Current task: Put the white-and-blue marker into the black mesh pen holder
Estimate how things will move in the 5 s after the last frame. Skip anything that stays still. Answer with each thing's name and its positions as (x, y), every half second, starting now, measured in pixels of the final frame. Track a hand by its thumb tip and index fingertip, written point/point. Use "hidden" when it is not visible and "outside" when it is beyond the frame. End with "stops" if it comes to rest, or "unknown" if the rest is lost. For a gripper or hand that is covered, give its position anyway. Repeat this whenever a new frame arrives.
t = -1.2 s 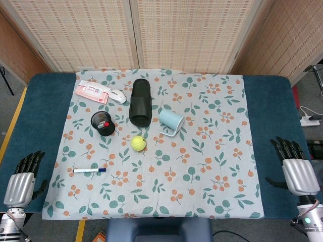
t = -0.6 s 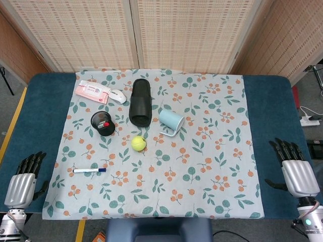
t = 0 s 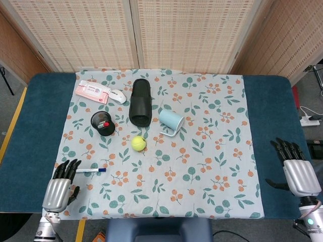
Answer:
white-and-blue marker: (89, 170) (89, 170) (89, 170) (89, 170) (89, 171) (88, 171) (88, 167) (86, 153) (79, 122) (91, 108) (99, 113)
left robot hand: (78, 187)/(80, 161) (97, 183)/(102, 166) (98, 176)/(103, 163) (98, 174)/(101, 164) (97, 174)/(100, 165) (96, 174)/(99, 167) (95, 171)/(98, 165) (92, 156)/(94, 151) (81, 123)/(81, 117) (91, 107)/(91, 100) (98, 111)/(99, 102)
right robot hand: (266, 179)/(271, 141) (267, 179)/(273, 141) (269, 179)/(274, 140) (269, 178)/(274, 141) (269, 178)/(274, 141) (269, 178)/(275, 141) (269, 178)/(274, 141) (269, 177)/(275, 141) (270, 177)/(276, 140) (272, 176)/(279, 139) (273, 175)/(280, 139)

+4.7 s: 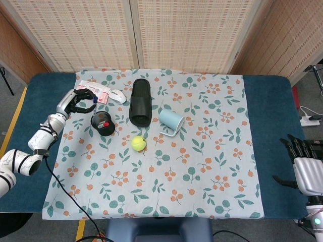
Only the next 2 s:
white-and-blue marker: (95, 107) (101, 116) (103, 120) (105, 123) (105, 123)
left robot hand: (95, 105)/(95, 97) (100, 114)/(101, 106) (101, 114)/(101, 98) (96, 115)/(98, 94) (81, 139)/(90, 119)
right robot hand: (273, 176)/(280, 139) (273, 175)/(281, 138) (272, 176)/(279, 139) (267, 178)/(273, 141) (259, 186)/(261, 148)

